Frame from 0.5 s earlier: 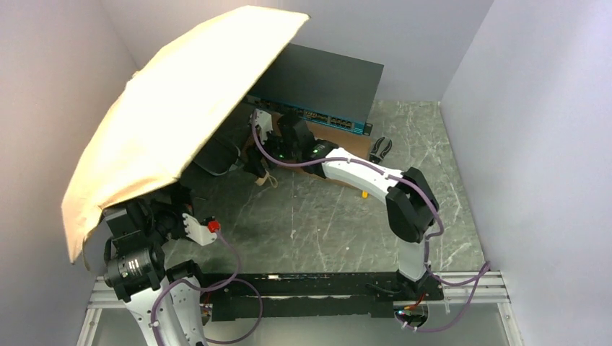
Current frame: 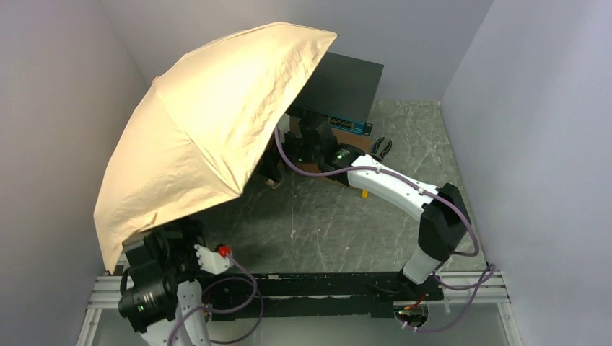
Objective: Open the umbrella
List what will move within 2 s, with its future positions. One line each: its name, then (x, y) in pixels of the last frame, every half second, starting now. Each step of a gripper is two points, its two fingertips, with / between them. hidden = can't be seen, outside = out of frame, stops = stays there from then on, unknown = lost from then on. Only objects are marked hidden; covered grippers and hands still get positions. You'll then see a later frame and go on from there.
beige umbrella: (212, 136) (233, 146) (233, 148) (239, 151) (239, 151)
robot's left gripper: (187, 218)/(195, 248) (187, 228)/(198, 255) (211, 235)/(232, 261) (203, 237)/(240, 255) (160, 194)/(199, 199)
robot's right gripper: (258, 170)/(269, 149) (301, 193)/(317, 169) (347, 195)/(369, 172) (369, 192)/(395, 174) (375, 188)/(403, 172)

